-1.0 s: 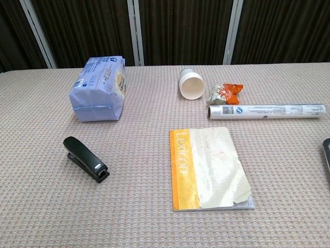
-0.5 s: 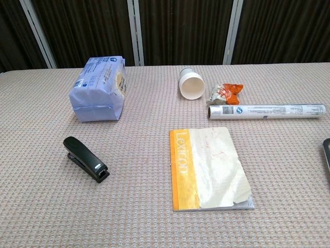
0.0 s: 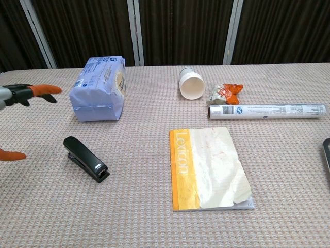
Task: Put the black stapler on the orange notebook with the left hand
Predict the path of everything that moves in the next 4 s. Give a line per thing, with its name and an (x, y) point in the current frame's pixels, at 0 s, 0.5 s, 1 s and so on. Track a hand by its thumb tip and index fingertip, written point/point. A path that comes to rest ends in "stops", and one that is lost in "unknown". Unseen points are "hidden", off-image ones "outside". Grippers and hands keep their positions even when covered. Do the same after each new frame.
black stapler: (87, 159) (87, 159) (87, 159) (95, 145) (135, 128) (195, 134) (221, 151) (218, 164) (218, 164)
left robot hand: (26, 156)/(61, 90) (71, 180)/(112, 121) (85, 175)/(108, 154) (99, 155)/(113, 138) (143, 137)/(153, 120) (202, 142)/(213, 125) (228, 160)/(242, 143) (218, 171)/(249, 139) (190, 167)/(233, 112)

